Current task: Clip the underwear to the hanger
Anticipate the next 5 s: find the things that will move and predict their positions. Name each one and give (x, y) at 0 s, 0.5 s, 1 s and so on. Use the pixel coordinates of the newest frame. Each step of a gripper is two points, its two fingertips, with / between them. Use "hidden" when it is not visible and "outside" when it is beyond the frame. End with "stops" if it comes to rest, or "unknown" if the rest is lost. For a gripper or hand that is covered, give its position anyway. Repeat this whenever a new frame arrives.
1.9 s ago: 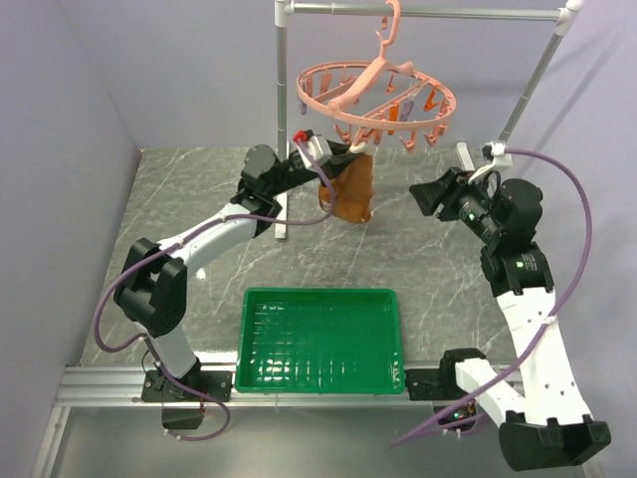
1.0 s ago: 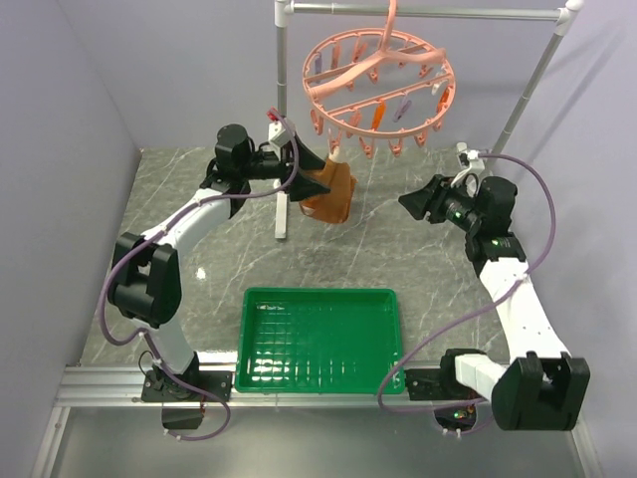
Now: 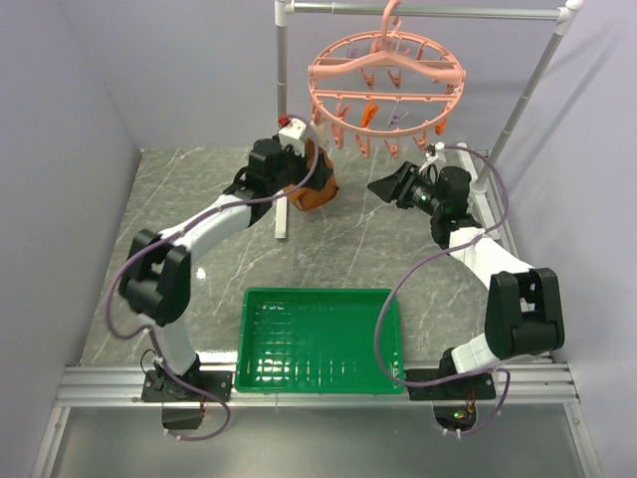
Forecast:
orange underwear with white waistband: (313, 175) (327, 171) (316, 167) (321, 172) (326, 177) (328, 177) (334, 172) (344, 182) (352, 191) (364, 195) (371, 194)
robot's left gripper: (304, 160)/(330, 170) (318, 157)/(318, 157) (315, 156)/(315, 156) (324, 160)/(324, 160) (326, 167)/(326, 167) (326, 166)/(326, 166) (311, 168)/(322, 175) (326, 195)/(327, 196) (360, 201)/(361, 202) (365, 190)/(367, 190) (348, 196)/(353, 196)
robot's right gripper: (369, 184)/(379, 187) (370, 174)/(379, 178) (370, 165)/(380, 175) (357, 163)/(365, 171) (336, 166)/(340, 176) (341, 174)/(341, 174) (366, 168)/(366, 168) (372, 190)/(372, 190) (353, 215)/(353, 215) (346, 222)/(346, 222) (354, 215)/(354, 215)

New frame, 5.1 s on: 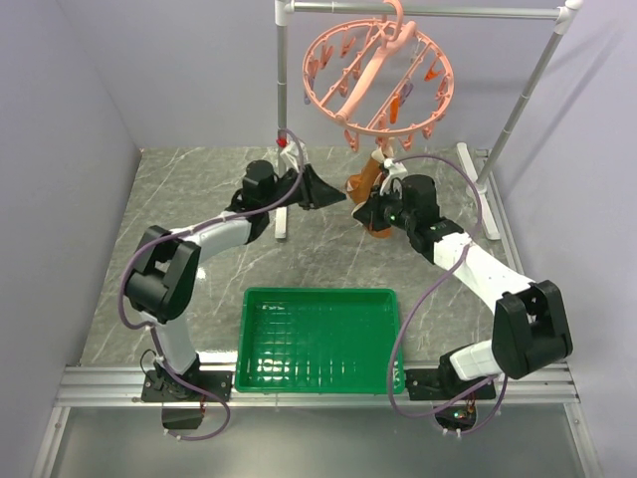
orange underwear with white waistband: (372, 193) (361, 187) (360, 190) (351, 188) (346, 184) (342, 183) (334, 179) (328, 177) (322, 173) (322, 176) (324, 178)
robot's left gripper: (339, 195)/(345, 195) (323, 182)/(332, 187) (323, 168)/(331, 174) (323, 131)/(332, 136) (294, 118)/(306, 123) (354, 177)/(364, 195) (391, 159)/(408, 176) (390, 146)/(408, 158) (389, 145)/(399, 152) (388, 151)/(393, 155) (388, 150)/(392, 153)
robot's right gripper: (354, 214)/(354, 214) (348, 201)/(357, 199) (377, 168)/(389, 164) (418, 157)/(430, 157) (417, 147)/(430, 146) (429, 111)/(442, 108) (429, 124)/(450, 121) (430, 134)/(451, 129) (425, 138)/(446, 132) (418, 140)/(429, 137) (393, 154)/(401, 153)

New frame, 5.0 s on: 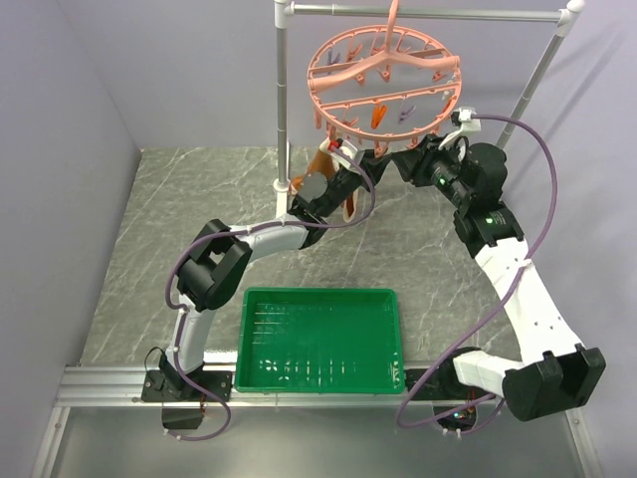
pink round clip hanger: (384, 81) (387, 82) (384, 80) (385, 78) (385, 78) (379, 80) (374, 80) (374, 79) (376, 80) (370, 79) (370, 78)
robot's left gripper: (388, 150)/(392, 153) (390, 152)/(394, 155) (391, 155)/(396, 159) (388, 156)/(400, 166) (378, 147)/(391, 162) (378, 150)/(383, 158) (379, 152)/(380, 153) (376, 154)/(378, 156) (378, 153)/(380, 155) (377, 150)/(378, 152) (377, 151)/(386, 168)
robot's right gripper: (393, 154)/(401, 153) (385, 149)/(396, 150) (386, 147)/(395, 148) (389, 143)/(393, 143) (387, 145)/(391, 145) (378, 145)/(382, 144) (374, 143)/(385, 141) (366, 146)/(384, 144) (366, 145)/(385, 144) (371, 142)/(378, 142) (378, 141)/(379, 141)

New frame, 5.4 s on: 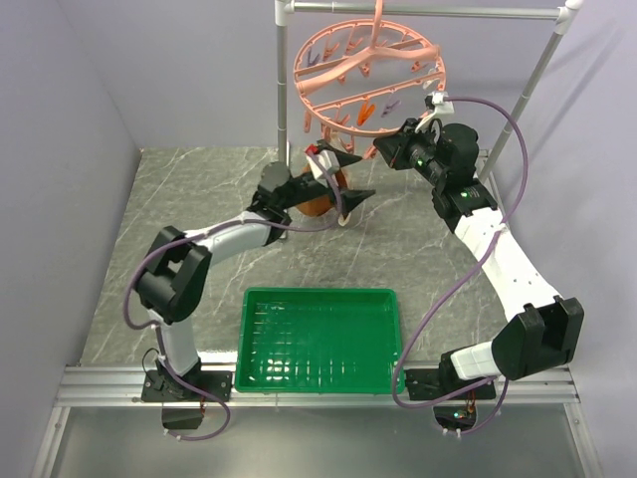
robot's left gripper: (360, 158)/(374, 189) (342, 179)/(332, 216) (345, 203)/(321, 227) (347, 192)/(323, 214) (349, 189)/(326, 210) (350, 186)/(328, 207) (349, 183)/(328, 205) (349, 177)/(327, 199) (338, 187)/(338, 187) (345, 185)/(345, 185) (349, 169)/(349, 169)

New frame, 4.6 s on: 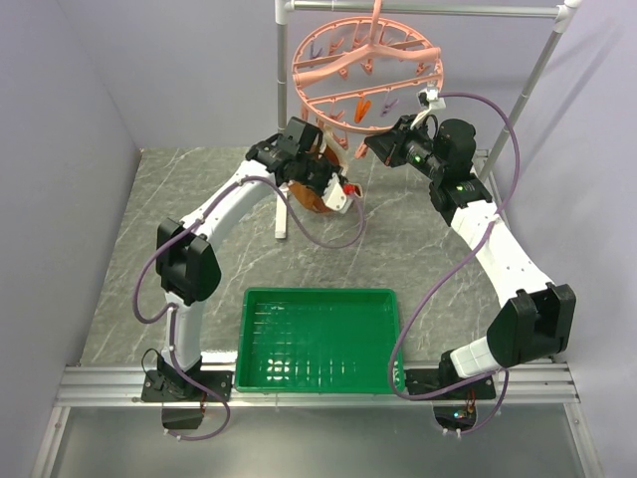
orange underwear with white waistband: (322, 178) (331, 182) (335, 180) (333, 179) (332, 179) (338, 180) (342, 180) (342, 179) (345, 177) stops
robot's left gripper: (346, 183)/(346, 183) (350, 165)/(350, 165) (350, 156)/(350, 156) (347, 156)/(347, 156) (346, 159)/(346, 159) (349, 152)/(349, 152) (354, 148)/(354, 148) (355, 147)/(355, 147) (356, 141)/(356, 141) (356, 134)/(356, 134) (354, 140)/(355, 142)
robot's right gripper: (368, 138)/(369, 138) (369, 138)/(369, 138) (369, 139)/(370, 138) (370, 138)/(370, 138) (370, 138)/(371, 138) (372, 139)/(372, 139) (373, 140)/(373, 139) (372, 139)/(376, 138) (370, 135)/(378, 133) (367, 132)/(381, 130) (363, 132)/(386, 128)

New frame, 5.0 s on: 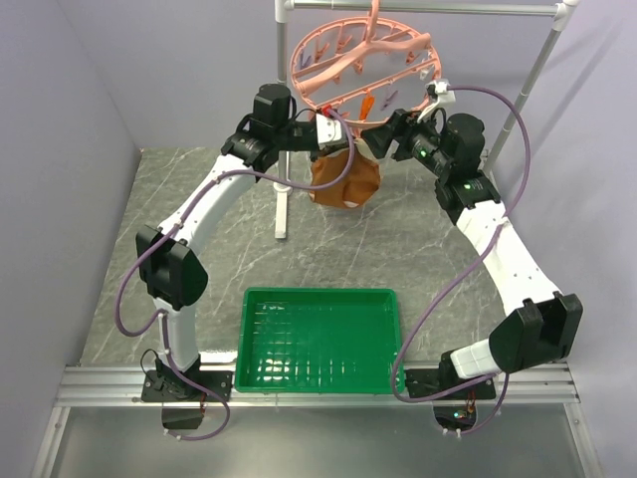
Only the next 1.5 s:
orange underwear with white waistband: (345, 174) (360, 178) (364, 176) (368, 177)
robot's left gripper: (354, 139)/(355, 144) (345, 147)/(347, 172) (308, 161)/(320, 193) (238, 193)/(264, 199)
robot's right gripper: (363, 131)/(387, 128) (379, 136)/(404, 132) (391, 166)/(418, 156) (415, 199)/(446, 194)

